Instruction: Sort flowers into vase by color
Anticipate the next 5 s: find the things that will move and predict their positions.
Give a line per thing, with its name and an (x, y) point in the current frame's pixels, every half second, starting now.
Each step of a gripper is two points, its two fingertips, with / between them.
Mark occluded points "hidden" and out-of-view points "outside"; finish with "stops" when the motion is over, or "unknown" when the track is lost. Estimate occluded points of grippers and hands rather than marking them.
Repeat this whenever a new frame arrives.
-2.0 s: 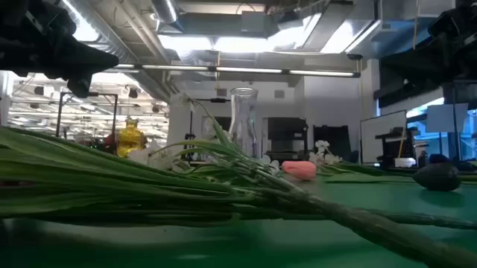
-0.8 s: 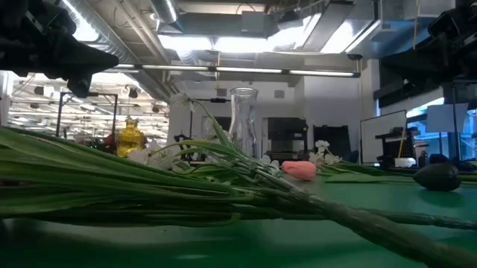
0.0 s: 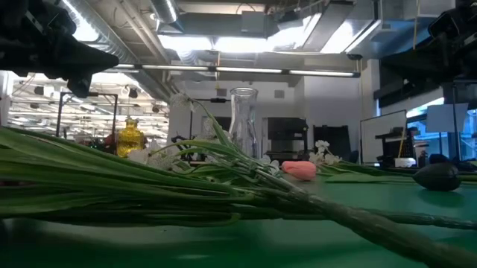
robot's right gripper: (382, 67)/(381, 68) (382, 67)/(381, 68) (382, 67)/(381, 68) (382, 67)/(381, 68) (382, 67)/(381, 68) (382, 67)/(381, 68) (382, 67)/(381, 68) (382, 67)/(381, 68) (389, 22)/(387, 23) outside (377, 25)/(376, 27)

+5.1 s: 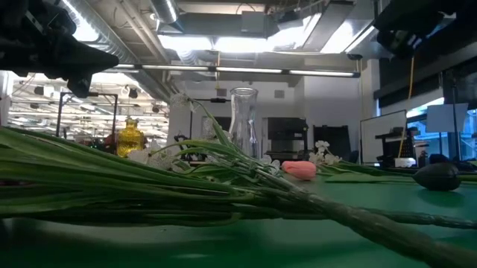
white flower bunch: (257, 182) (257, 182) (257, 182) (257, 182) (253, 184) (249, 188) (243, 190) (240, 191) (240, 191) (235, 167) (232, 135)
flower stem with long green leaves: (134, 188) (134, 188) (134, 188) (134, 188) (134, 189) (132, 197) (130, 209) (130, 209) (130, 205) (134, 200) (138, 196)
robot's right gripper: (374, 26)/(372, 29) (331, 55)/(326, 79) (257, 89)/(271, 132) (236, 126)/(261, 156) (239, 168)/(265, 184) (229, 177)/(258, 196) (220, 159)/(249, 196) (200, 140)/(233, 185) (210, 166)/(241, 195) (222, 181)/(229, 188) (226, 86)/(226, 87)

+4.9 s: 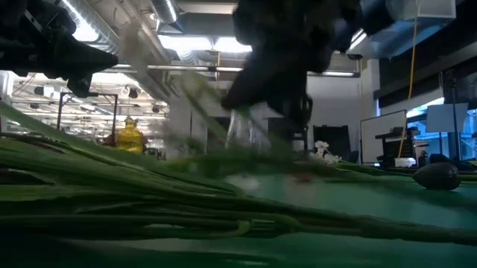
white flower bunch: (231, 145) (235, 71) (274, 128) (276, 144) (278, 159) (280, 168) (283, 168) (276, 161) (249, 126) (257, 11) hidden
robot's right gripper: (224, 103)/(224, 104) outside (277, 73)/(277, 73) (322, 117)/(320, 129) (396, 156)/(383, 164) (381, 188)/(377, 195) (372, 193)/(371, 200) (371, 212)/(370, 213) (364, 174)/(364, 175) (260, 28)/(260, 29) outside

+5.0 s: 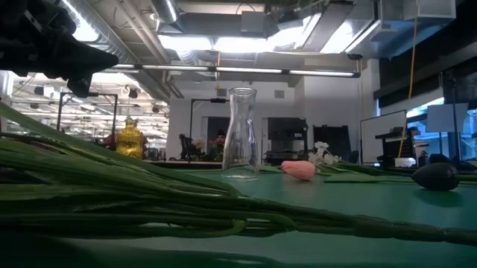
white flower bunch: hidden (243, 3) (234, 19) (225, 35) (218, 50) (221, 57) (224, 65) (226, 71) stops
robot's right gripper: outside outside (225, 19)/(225, 19) (220, 36)/(221, 39) (225, 40)/(227, 51) (264, 48)/(265, 58) (309, 58)/(307, 70) (331, 101)/(336, 105) (347, 144)/(355, 143) (348, 160)/(357, 158) (353, 175)/(365, 173)

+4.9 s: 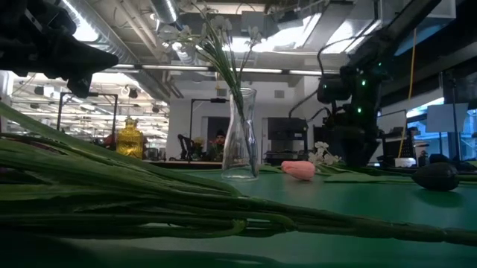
white flower bunch: (344, 164) (344, 164) (341, 157) (316, 42) (289, 9) (269, 9) (260, 14) (259, 14) (256, 19) (257, 31) (266, 38)
robot's left gripper: (117, 60)/(117, 60) (117, 60)/(117, 60) (117, 60)/(117, 60) (117, 60)/(117, 60) (117, 60)/(117, 60) (117, 60)/(117, 60) (117, 60)/(117, 60) (117, 60)/(117, 60) (117, 60)/(117, 60) (118, 50)/(118, 50) (115, 22)/(115, 22)
robot's right gripper: (351, 171)/(362, 168) (357, 176)/(363, 176) (349, 162)/(350, 162) (310, 51)/(310, 52) outside outside (255, 8)/(255, 9) outside (249, 16)/(249, 16) (248, 13)/(251, 22) (261, 19)/(264, 32)

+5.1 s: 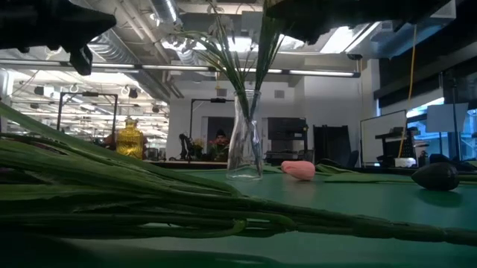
white flower bunch: (268, 39) (263, 45) (262, 54) (261, 58) stops
robot's left gripper: (116, 21)/(115, 19) (119, 22)/(112, 8) (122, 56)/(119, 45) (124, 68)/(124, 59) (110, 103)/(110, 98) (63, 131)/(66, 132) (57, 149)/(57, 155) (82, 117)/(79, 120) (84, 129)/(75, 134) (62, 148)/(51, 156) (74, 158)/(68, 164)
robot's right gripper: (266, 15)/(268, 30) (265, 29)/(267, 48) (289, 51)/(289, 65) (333, 69)/(328, 79) (358, 95)/(352, 100) (352, 96)/(346, 102) (347, 93)/(342, 100) (343, 92)/(339, 99) (343, 90)/(338, 99) (343, 88)/(338, 99) (339, 86)/(335, 98)

